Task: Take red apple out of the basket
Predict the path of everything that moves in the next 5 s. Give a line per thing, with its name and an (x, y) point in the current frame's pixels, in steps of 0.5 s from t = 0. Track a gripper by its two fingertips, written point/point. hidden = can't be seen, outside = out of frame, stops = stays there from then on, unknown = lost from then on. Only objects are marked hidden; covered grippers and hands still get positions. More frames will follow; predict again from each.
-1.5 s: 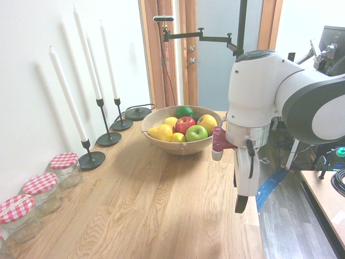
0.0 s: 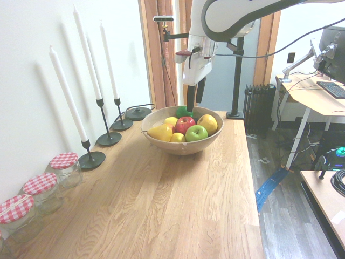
red apple: (185, 126) (184, 126) (182, 126) (181, 127) (183, 127) (179, 120) (170, 102) (156, 122) (162, 165) (165, 180) (166, 187)
gripper: (198, 101)/(191, 109) (189, 103)/(185, 110) (192, 112)/(188, 119) (190, 119)/(186, 127) (185, 122)/(181, 130) (184, 123)/(181, 130) (174, 103)/(170, 110) (159, 108)/(153, 117) (164, 155)/(159, 170) (168, 175)/(163, 191) (168, 178)/(163, 194)

